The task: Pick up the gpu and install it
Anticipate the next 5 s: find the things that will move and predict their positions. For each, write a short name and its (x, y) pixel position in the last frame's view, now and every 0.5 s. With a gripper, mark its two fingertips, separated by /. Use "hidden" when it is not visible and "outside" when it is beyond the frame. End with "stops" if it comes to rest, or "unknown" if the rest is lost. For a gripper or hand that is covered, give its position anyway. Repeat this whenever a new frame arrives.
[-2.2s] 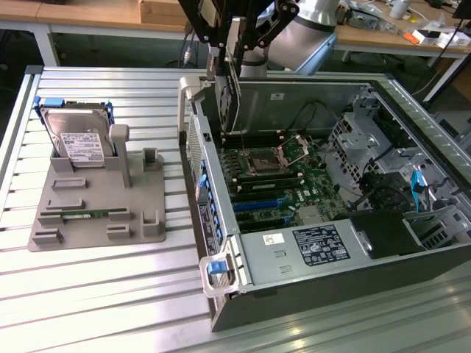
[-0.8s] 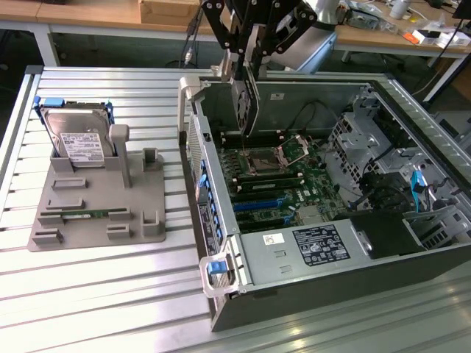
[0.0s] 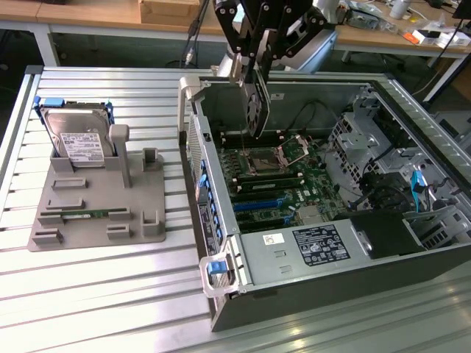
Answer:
black graphics card: (253, 99) (259, 102) (262, 105) (263, 108) (264, 112) (266, 114) (267, 116) (268, 118) (269, 120) (271, 122) (272, 125)
gripper: (261, 80)/(250, 80) (268, 83)/(257, 83) (270, 87)/(259, 87) (271, 90)/(260, 90) (272, 94)/(261, 94) (273, 97)/(262, 97) (274, 100)/(263, 99) (276, 102)/(266, 102) (277, 104)/(266, 104) (277, 107)/(267, 107) (279, 110)/(268, 110)

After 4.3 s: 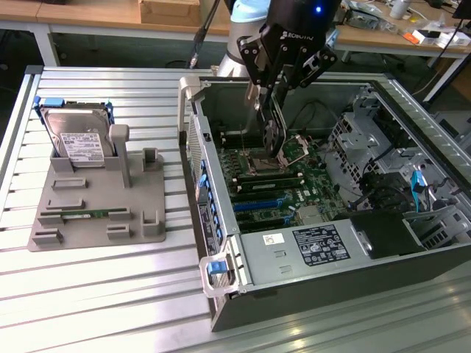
black graphics card: (270, 121) (272, 124) (273, 126) (275, 128) (277, 131) (280, 134) (283, 136) (286, 139) (288, 141) (290, 143) (291, 145)
gripper: (277, 106)/(267, 106) (278, 109)/(268, 109) (280, 111)/(269, 111) (282, 114)/(272, 114) (285, 116)/(275, 116) (287, 118)/(278, 118) (291, 121)/(281, 121) (293, 124)/(284, 124) (295, 126)/(286, 126) (297, 129)/(288, 129) (299, 131)/(289, 131)

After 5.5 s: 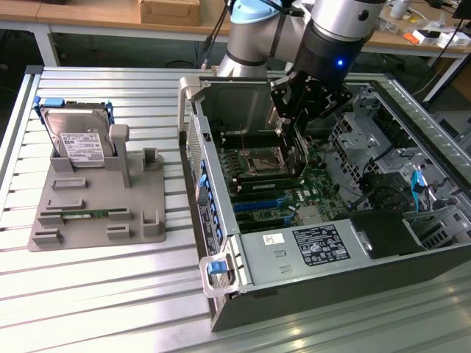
black graphics card: (292, 147) (291, 149) (290, 151) (290, 154) (289, 156) (288, 157) (287, 159) stops
gripper: (298, 133)/(289, 133) (297, 136)/(288, 136) (296, 138)/(287, 138) (296, 140)/(287, 140) (295, 142)/(286, 142) (294, 144)/(285, 144) (293, 146)/(285, 147) stops

